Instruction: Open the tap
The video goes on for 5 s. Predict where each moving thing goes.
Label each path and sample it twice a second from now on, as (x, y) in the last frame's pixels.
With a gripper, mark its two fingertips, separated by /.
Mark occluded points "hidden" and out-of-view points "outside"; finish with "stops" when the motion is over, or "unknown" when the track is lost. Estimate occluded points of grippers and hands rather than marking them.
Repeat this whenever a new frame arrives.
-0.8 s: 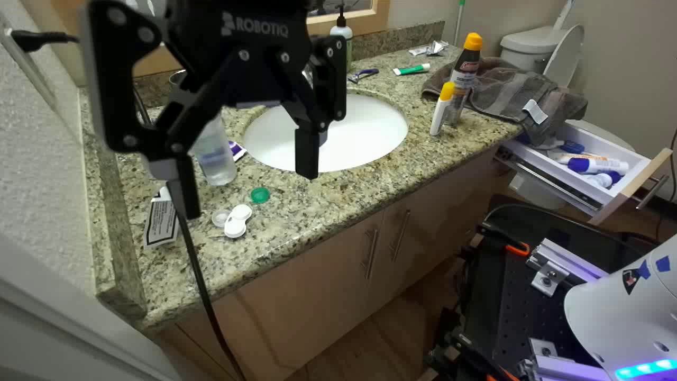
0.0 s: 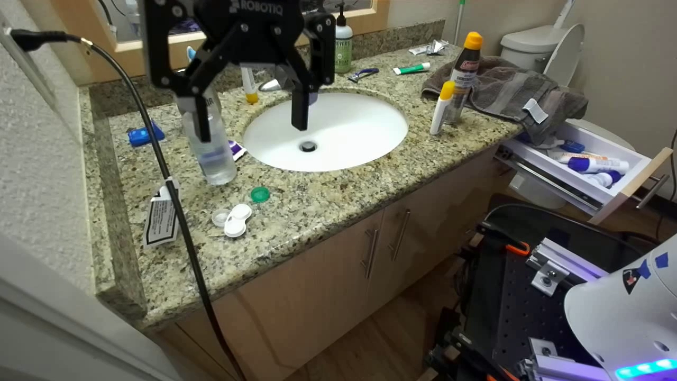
black two-finger gripper: (204, 141)/(300, 129) (206, 111)/(293, 108) (208, 80)/(286, 87) (203, 71)/(272, 80) (197, 62)/(259, 73) (205, 45)/(259, 58) (230, 27)/(280, 39) (246, 31)/(292, 40) (268, 37)/(309, 40) (288, 43)/(326, 40) (288, 49)/(325, 46)

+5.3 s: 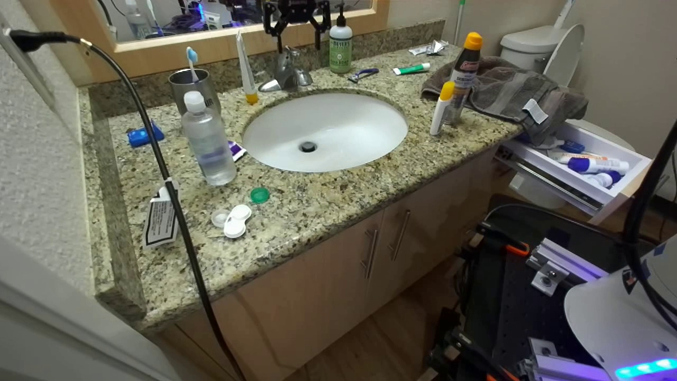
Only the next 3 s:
black two-finger gripper: (280, 53)/(317, 50) (278, 57)/(315, 55) (286, 59)/(308, 58) (288, 57)/(301, 56) (287, 48)/(304, 47) (287, 32)/(314, 31) (288, 18)/(322, 18)

